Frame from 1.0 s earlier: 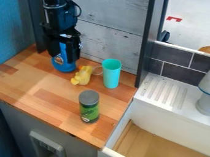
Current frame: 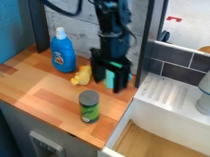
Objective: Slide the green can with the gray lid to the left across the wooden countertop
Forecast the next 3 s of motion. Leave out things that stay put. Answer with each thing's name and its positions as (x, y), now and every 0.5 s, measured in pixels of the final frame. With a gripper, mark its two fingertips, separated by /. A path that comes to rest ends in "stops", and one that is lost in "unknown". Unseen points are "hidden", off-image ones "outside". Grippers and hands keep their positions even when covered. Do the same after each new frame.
green can with gray lid: (89, 107) (89, 107) (83, 105) (68, 100) (59, 93) stops
black robot gripper: (98, 82)/(117, 92) (105, 103)/(124, 115) (97, 113)/(117, 125) (69, 105)/(89, 116) (43, 94)/(64, 102) (36, 89)/(56, 96) (33, 81)/(53, 89)

